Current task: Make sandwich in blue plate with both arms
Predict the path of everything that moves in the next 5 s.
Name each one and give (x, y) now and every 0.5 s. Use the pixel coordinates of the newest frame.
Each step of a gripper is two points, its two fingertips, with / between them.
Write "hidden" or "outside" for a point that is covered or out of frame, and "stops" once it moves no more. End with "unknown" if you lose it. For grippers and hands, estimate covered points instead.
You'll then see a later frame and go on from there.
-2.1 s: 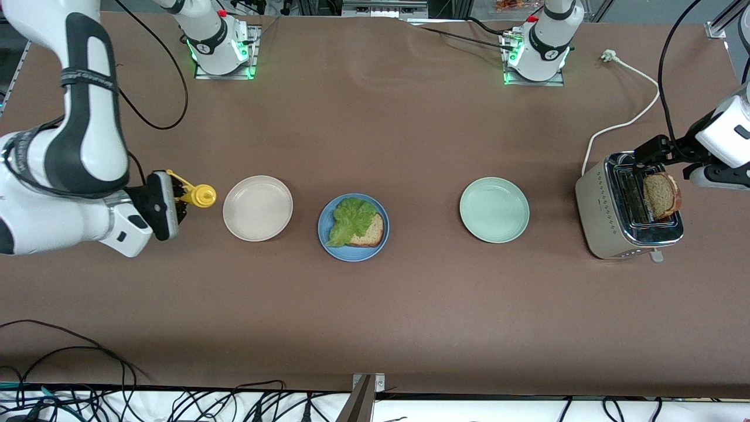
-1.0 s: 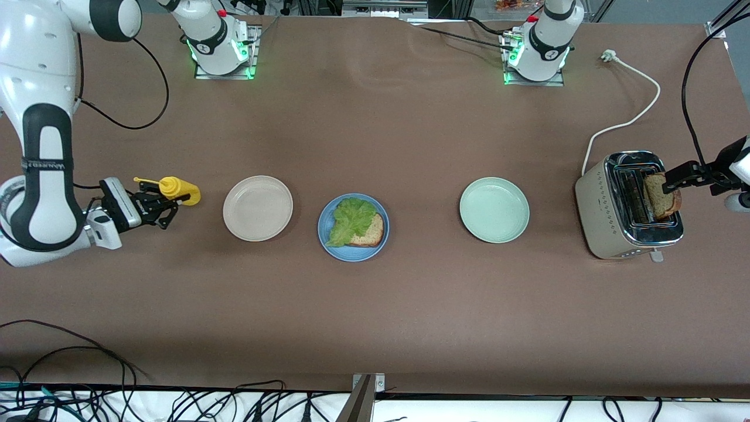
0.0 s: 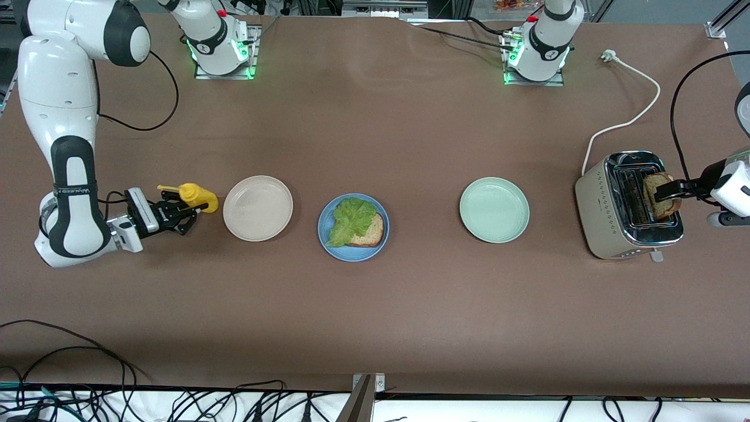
toasted bread slice: (659, 197) (658, 197) (657, 196) (659, 195) (629, 191) (558, 185) (467, 175) (412, 169) (375, 179) (362, 190) (352, 201)
robot's left gripper: (657, 198)/(696, 196) (658, 197)/(683, 195) (660, 198)/(678, 197) (671, 201)/(676, 200) (665, 186)/(669, 187) (564, 173)/(568, 174) (475, 160)/(478, 161) (421, 161)/(424, 162) (384, 171)/(387, 173) (366, 200)/(368, 201) (352, 207)/(354, 208)
robot's right gripper: (207, 204)/(204, 199) (204, 216)/(192, 192) (171, 220)/(161, 191) (130, 230)/(127, 198) (97, 222)/(106, 192) (97, 209)/(118, 186) (102, 187)/(140, 175) (108, 166)/(147, 161) (69, 122)/(114, 120) (25, 112)/(75, 113) (27, 116)/(75, 117)

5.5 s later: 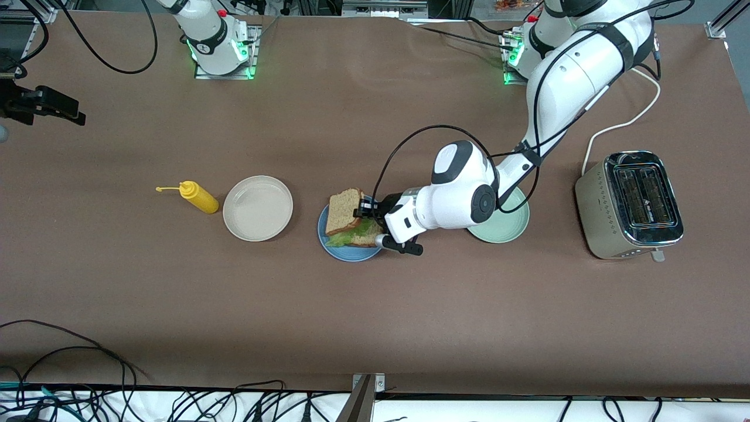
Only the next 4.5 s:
robot's left gripper: (354, 212)/(357, 213) (353, 214)/(369, 219) (354, 220)/(380, 228) (396, 204)/(428, 216) (467, 193)/(502, 205) (541, 186)/(582, 197) (604, 150)/(649, 163) (621, 135)/(668, 146) stops
robot's right gripper: (34, 120)/(82, 121) (43, 123)/(91, 122) (32, 135)/(82, 134) (18, 136)/(68, 137) (19, 137)/(69, 138) (13, 137)/(63, 139) outside/(48, 135) (2, 131)/(52, 135) (3, 132)/(53, 136) (7, 137)/(56, 141)

